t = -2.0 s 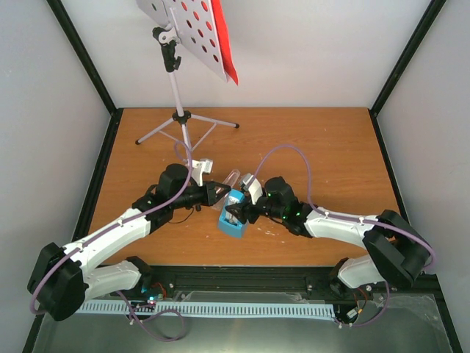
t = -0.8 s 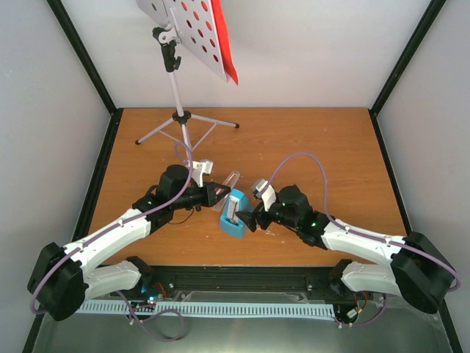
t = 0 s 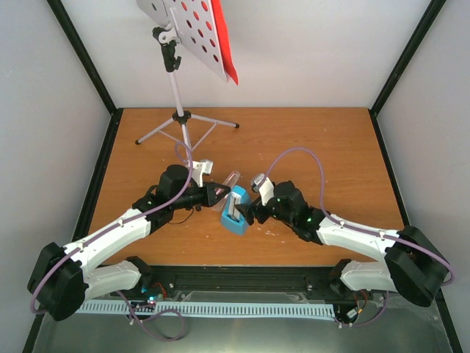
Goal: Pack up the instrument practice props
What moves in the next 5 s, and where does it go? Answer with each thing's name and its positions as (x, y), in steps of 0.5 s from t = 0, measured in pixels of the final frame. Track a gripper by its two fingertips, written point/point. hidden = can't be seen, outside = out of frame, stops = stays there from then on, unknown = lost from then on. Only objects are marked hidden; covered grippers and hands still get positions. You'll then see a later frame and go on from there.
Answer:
blue metronome: (236, 211) (236, 210) (238, 210) (239, 210) (239, 210) (239, 210) (239, 210) (239, 210) (243, 211) (250, 213) (259, 215)
clear plastic metronome cover: (225, 190) (220, 186) (226, 184) (230, 184) (232, 185) (232, 185) (248, 197) (263, 220) (268, 220) (274, 217) (284, 215)
robot's left gripper: (230, 190)/(230, 190) (224, 186)/(224, 186) (224, 183)/(224, 183) (229, 186)/(229, 187) (230, 187)/(230, 187) (230, 186)/(230, 187) (223, 193)/(232, 199) (215, 207)/(231, 211) (219, 210)/(233, 220) (231, 214)/(240, 225) (248, 222)/(254, 233)
robot's right gripper: (236, 206)/(256, 188) (238, 203)/(258, 186) (252, 181)/(270, 170) (244, 169)/(250, 158) (234, 175)/(238, 166) (233, 176)/(235, 168) (245, 187)/(253, 180) (257, 212)/(269, 209) (258, 212)/(270, 210) (262, 207)/(275, 205) (284, 204)/(298, 204)

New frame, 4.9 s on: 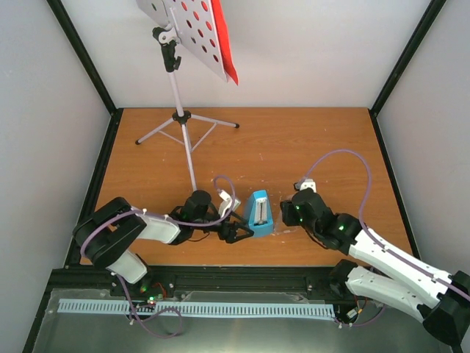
clear plastic metronome cover: (285, 215) (279, 217) (273, 218) (270, 219) (270, 219) (267, 217) (263, 216) stops
robot's left gripper: (247, 223)/(254, 234) (229, 195)/(241, 204) (222, 194)/(237, 200) (222, 195)/(237, 201) (222, 194)/(238, 200) (222, 194)/(238, 200) (222, 194)/(238, 200) (222, 192)/(238, 199) (242, 177)/(255, 193) (256, 185)/(269, 206) (261, 193)/(268, 206)
robot's right gripper: (282, 204)/(297, 203) (268, 212)/(282, 207) (260, 212)/(275, 207) (256, 211)/(271, 207) (258, 210)/(273, 206) (257, 209)/(272, 206) (254, 209)/(271, 206) (255, 217)/(283, 206) (284, 173)/(314, 171) (292, 182)/(319, 184) (293, 182)/(320, 186)

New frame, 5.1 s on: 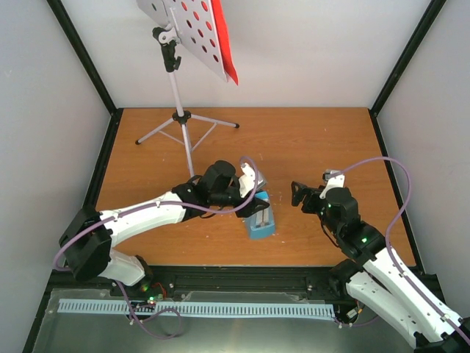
blue metronome: (260, 216) (255, 211) (253, 209) (255, 211) (259, 214) (257, 217) (256, 223) (256, 226) (256, 227) (251, 224) (245, 217)
clear plastic metronome cover: (262, 214) (259, 209) (259, 207) (264, 208) (270, 210) (268, 213) (266, 217) (266, 218) (266, 219) (259, 214) (253, 207)
robot's left gripper: (262, 194)/(269, 206) (250, 184)/(260, 193) (238, 191)/(260, 201) (249, 207)/(266, 217) (251, 184)/(263, 204) (267, 194)/(270, 215) (253, 210)/(260, 229) (247, 208)/(261, 226) (247, 210)/(265, 229) (247, 210)/(262, 223) (235, 201)/(246, 212)
robot's right gripper: (294, 183)/(320, 187) (296, 184)/(322, 189) (294, 188)/(320, 194) (296, 189)/(322, 196) (297, 189)/(322, 195) (292, 190)/(316, 194) (288, 190)/(312, 194) (288, 191)/(313, 195) (291, 192)/(316, 197) (289, 194)/(314, 197) (262, 221)/(281, 210)

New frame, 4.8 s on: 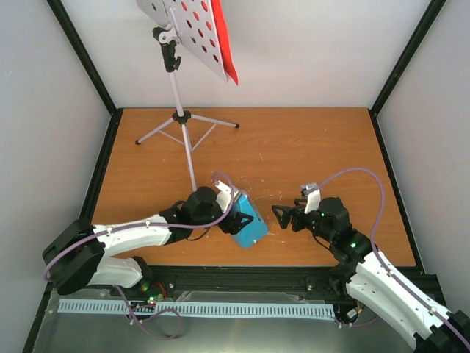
blue metronome: (248, 221) (243, 212) (242, 211) (242, 210) (241, 217) (246, 224) (240, 220) (236, 222) (252, 213) (284, 196) (311, 182)
clear plastic metronome cover: (255, 211) (250, 202) (250, 202) (249, 201) (250, 206) (255, 218) (251, 217) (246, 221) (260, 212) (290, 194) (315, 179)
robot's left gripper: (239, 207)/(252, 218) (237, 198)/(246, 210) (238, 198)/(246, 210) (238, 197)/(246, 209) (241, 203)/(248, 217) (240, 204)/(251, 226) (214, 193)/(230, 211) (193, 157)/(211, 163) (180, 166)/(199, 162) (177, 157)/(195, 151) (185, 146)/(191, 145)
robot's right gripper: (273, 207)/(294, 201) (250, 237)/(269, 221) (247, 237)/(266, 220) (250, 231)/(261, 222) (248, 221)/(268, 206) (248, 207)/(259, 190) (238, 208)/(244, 192) (227, 216)/(233, 202) (242, 190)/(256, 182) (290, 165)/(307, 166) (309, 167)/(336, 172)

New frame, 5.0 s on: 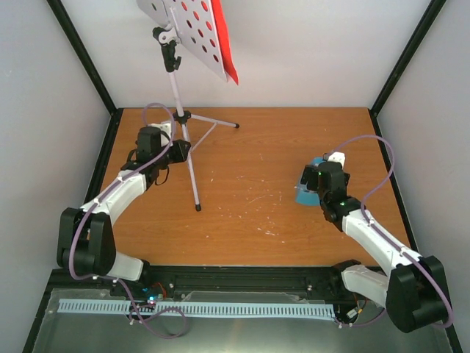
white tripod music stand: (184, 92) (184, 92) (184, 91) (184, 91) (191, 95) (213, 107) (241, 119) (241, 119) (240, 119) (233, 119) (228, 114)
red sheet music: (222, 38) (224, 37) (225, 37) (225, 37) (232, 41) (250, 57) (270, 78) (270, 77) (269, 77) (251, 76) (235, 70)
robot's left gripper: (185, 146)/(191, 145) (191, 153)/(191, 153) (180, 154)/(197, 153) (186, 146)/(195, 144) (193, 146)/(196, 146) (220, 173)/(222, 174) (226, 180)/(238, 189) (184, 128)/(202, 136) (151, 136)/(178, 142) (148, 136)/(176, 141) (147, 137)/(175, 141)
robot's right gripper: (309, 166)/(336, 172) (319, 154)/(349, 161) (314, 155)/(344, 158) (310, 162)/(339, 165) (307, 164)/(335, 166) (296, 164)/(320, 163) (273, 162)/(290, 153) (241, 149)/(251, 133) (228, 142)/(231, 132) (219, 140)/(222, 135) (220, 123)/(225, 120)

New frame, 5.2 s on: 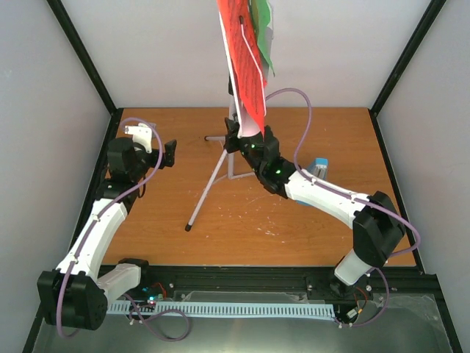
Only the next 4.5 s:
white tripod music stand: (235, 109) (227, 109) (218, 107) (214, 107) (215, 105) (218, 102) (221, 99) (232, 97) (219, 104) (219, 104)
red sheet music: (245, 61) (219, 68) (195, 69) (185, 69) (185, 67) (185, 63) (184, 59) (186, 50) (151, 51) (151, 51)
green sheet music: (261, 29) (248, 32) (237, 32) (232, 32) (235, 32) (242, 31) (248, 30) (270, 32) (248, 41) (248, 41)
robot's left gripper: (147, 137)/(175, 142) (149, 138)/(177, 143) (148, 138)/(176, 142) (149, 138)/(177, 142) (153, 139)/(179, 143) (154, 140)/(180, 144) (153, 140)/(179, 144) (150, 138)/(177, 142) (141, 136)/(170, 138) (136, 135)/(166, 137)
robot's right gripper: (226, 119)/(232, 118) (217, 125)/(223, 124) (208, 125)/(216, 124) (216, 144)/(244, 134) (222, 130)/(234, 113) (207, 129)/(209, 119) (205, 119)/(206, 114) (234, 102)/(239, 100) (217, 113)/(223, 111) (196, 135)/(225, 120)

